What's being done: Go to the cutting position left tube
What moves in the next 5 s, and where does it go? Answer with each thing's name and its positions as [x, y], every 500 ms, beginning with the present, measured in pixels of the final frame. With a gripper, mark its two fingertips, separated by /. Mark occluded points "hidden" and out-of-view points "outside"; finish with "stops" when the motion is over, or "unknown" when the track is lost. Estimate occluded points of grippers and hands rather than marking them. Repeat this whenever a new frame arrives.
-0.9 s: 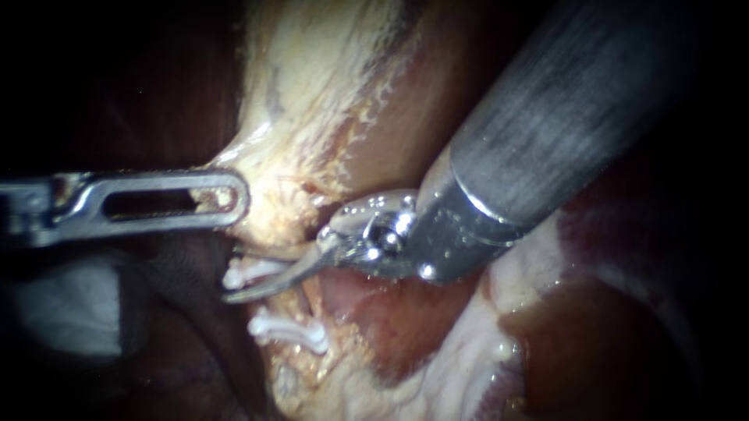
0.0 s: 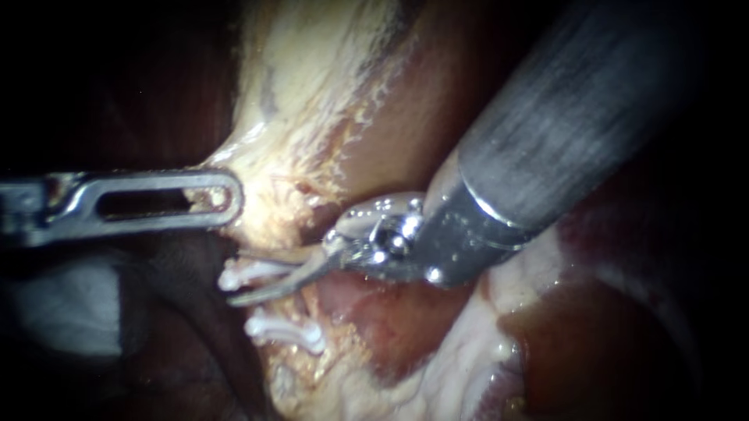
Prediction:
left gripper: [242, 196]/[235, 192] [229, 192]/[222, 187] [226, 192]/[219, 187] [226, 195]/[219, 191] stops
right gripper: [228, 302]/[239, 251] [249, 331]/[266, 267] [280, 343]/[283, 285] [258, 343]/[271, 287] [241, 344]/[261, 290] [232, 347]/[254, 294] [226, 352]/[248, 301] [225, 362]/[245, 309] [213, 361]/[235, 310] [195, 350]/[221, 302] [192, 347]/[218, 299]

